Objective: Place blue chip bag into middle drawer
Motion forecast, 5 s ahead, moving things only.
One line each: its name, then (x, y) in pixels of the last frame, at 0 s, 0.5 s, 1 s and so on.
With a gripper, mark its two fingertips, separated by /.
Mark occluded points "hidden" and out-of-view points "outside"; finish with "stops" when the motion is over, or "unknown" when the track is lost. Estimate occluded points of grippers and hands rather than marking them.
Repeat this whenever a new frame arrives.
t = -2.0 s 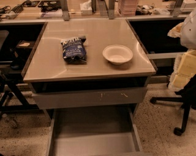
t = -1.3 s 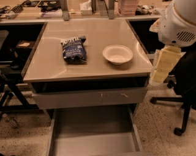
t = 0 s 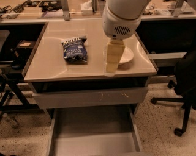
yellow-fingered robot gripper: (109, 74)/(111, 25) (91, 58)/(93, 24) (85, 52)/(88, 23) (80, 52)/(82, 25) (73, 52)/(76, 29) (73, 55)/(76, 31) (72, 57)/(75, 34) (72, 59)/(75, 37) (73, 62)/(76, 40) (73, 63)/(76, 42) (73, 62)/(75, 45)

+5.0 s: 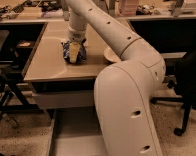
blue chip bag: (74, 50) (74, 50) (74, 49) (76, 51) (81, 55) (84, 59) (87, 70) (88, 82) (89, 86) (92, 107) (95, 131)
yellow-fingered robot gripper: (73, 62)/(75, 45) (73, 59)/(75, 49) (73, 56)/(74, 52) (76, 58)/(76, 54) (80, 64)/(81, 59) (82, 67)/(83, 63) (84, 78)/(85, 73) (84, 92)/(86, 86) (85, 96)/(86, 90) (86, 117)/(88, 111) (89, 139)/(91, 134)

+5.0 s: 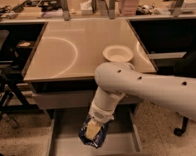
blue chip bag: (95, 131) (93, 133) (90, 135) (89, 136) (87, 135) (84, 136) (80, 135) (81, 137) (82, 138) stops
yellow-fingered robot gripper: (89, 139)/(91, 134) (87, 141)/(89, 136) (85, 142)/(87, 138) (83, 143)/(85, 139) (81, 142)/(83, 138) (79, 142)/(81, 139) (75, 140)/(77, 137) (75, 141)/(78, 138) (77, 142)/(79, 139) (78, 142)/(80, 139) (78, 142)/(80, 139)

